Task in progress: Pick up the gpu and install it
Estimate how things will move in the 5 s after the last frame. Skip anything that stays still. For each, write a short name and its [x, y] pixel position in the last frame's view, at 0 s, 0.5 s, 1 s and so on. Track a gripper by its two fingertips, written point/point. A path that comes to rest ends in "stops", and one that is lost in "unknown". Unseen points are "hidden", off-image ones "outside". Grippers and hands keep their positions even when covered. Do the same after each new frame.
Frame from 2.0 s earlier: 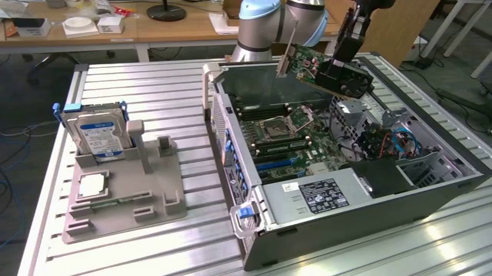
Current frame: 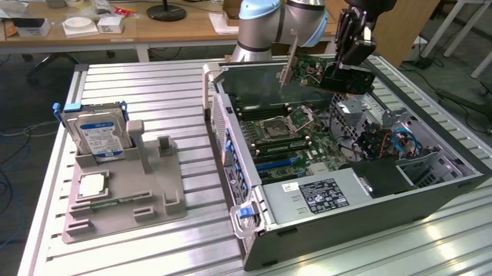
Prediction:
graphics card: [326, 76] [325, 76] [324, 75] [324, 75] [324, 76] [324, 77] [324, 78] [324, 79] [324, 81] [324, 85] [322, 88]
gripper: [334, 75]/[336, 81] [332, 73]/[333, 78] [330, 74]/[332, 79] [329, 75]/[332, 80] [331, 75]/[334, 81] [332, 76]/[335, 82] [331, 77]/[334, 82] [330, 79]/[333, 85] [329, 82]/[332, 88] [328, 85]/[331, 90] [325, 88]/[328, 94]

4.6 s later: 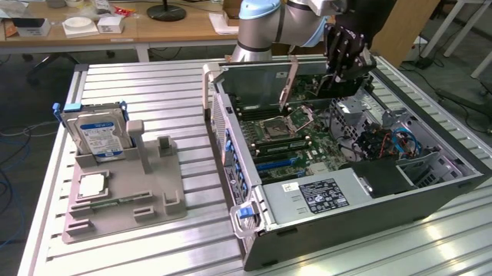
graphics card: [324, 85] [321, 89] [319, 92] [318, 95] [317, 97] [315, 99] [314, 101] [311, 103] [305, 105] [302, 108] [301, 111]
gripper: [327, 85]/[331, 91] [325, 89]/[328, 95] [323, 92]/[327, 98] [322, 94]/[326, 100] [321, 96]/[324, 102] [319, 98]/[322, 104] [317, 101]/[321, 106] [315, 102]/[319, 107] [309, 104]/[312, 110] [306, 106]/[310, 112] [307, 110]/[311, 116]

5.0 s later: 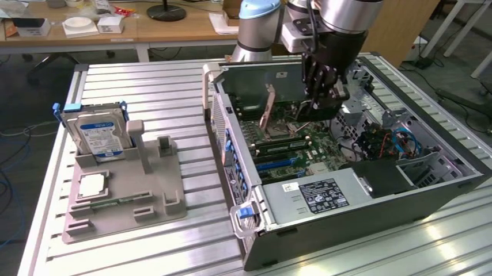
graphics card: [301, 111] [299, 114] [297, 116] [295, 118] [293, 120] [291, 123] [290, 127] [289, 130] [287, 133] [286, 136] [285, 138]
gripper: [307, 110]/[311, 116] [306, 112]/[309, 118] [303, 114]/[306, 120] [302, 116]/[305, 122] [299, 119]/[302, 125] [298, 122]/[301, 128] [297, 125]/[300, 131] [295, 127]/[298, 134] [293, 131]/[296, 137] [291, 133]/[294, 140] [290, 136]/[293, 142]

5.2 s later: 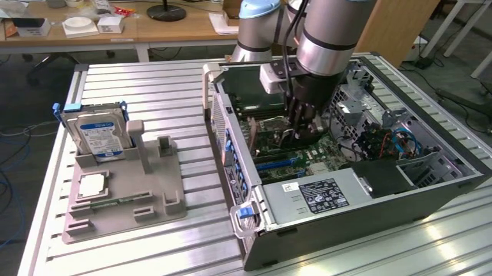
graphics card: [285, 139] [284, 141] [283, 142] [283, 144] [282, 144] [282, 146] [281, 147] [281, 148] stops
gripper: [290, 137]/[293, 143] [289, 138]/[292, 144] [289, 139]/[292, 145] [288, 140]/[291, 146] [287, 141]/[290, 147] [286, 142]/[289, 148] [285, 143]/[288, 150] [285, 145]/[288, 151] stops

